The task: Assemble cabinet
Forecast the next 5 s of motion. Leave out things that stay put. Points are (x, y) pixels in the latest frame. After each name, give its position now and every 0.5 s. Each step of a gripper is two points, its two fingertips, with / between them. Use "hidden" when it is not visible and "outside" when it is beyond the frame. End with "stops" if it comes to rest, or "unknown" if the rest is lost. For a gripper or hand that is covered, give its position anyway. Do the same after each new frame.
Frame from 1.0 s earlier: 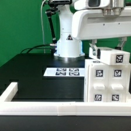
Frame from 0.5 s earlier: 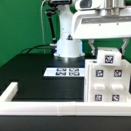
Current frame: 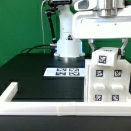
gripper: (98, 54)/(118, 55) (102, 54)/(117, 55) (104, 54)/(113, 56) (108, 54)/(110, 56) (110, 53)/(110, 57) (112, 47)/(113, 49) (111, 47)/(117, 48) (105, 47)/(129, 46) (101, 48)/(130, 45) (100, 49)/(128, 46) (99, 52)/(123, 48)

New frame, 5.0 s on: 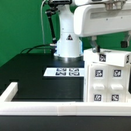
white cabinet body with doors: (107, 82) (107, 82) (107, 82) (107, 82) (107, 82) (107, 82) (107, 82) (107, 82) (107, 82) (105, 82) (104, 82)
gripper: (99, 52)/(123, 48) (101, 54)/(119, 50) (102, 56)/(117, 52) (102, 56)/(115, 53) (98, 55)/(118, 53) (98, 54)/(118, 54) (99, 53)/(116, 54) (101, 53)/(112, 54) (107, 52)/(108, 54) (107, 52)/(104, 55) (108, 46)/(107, 48)

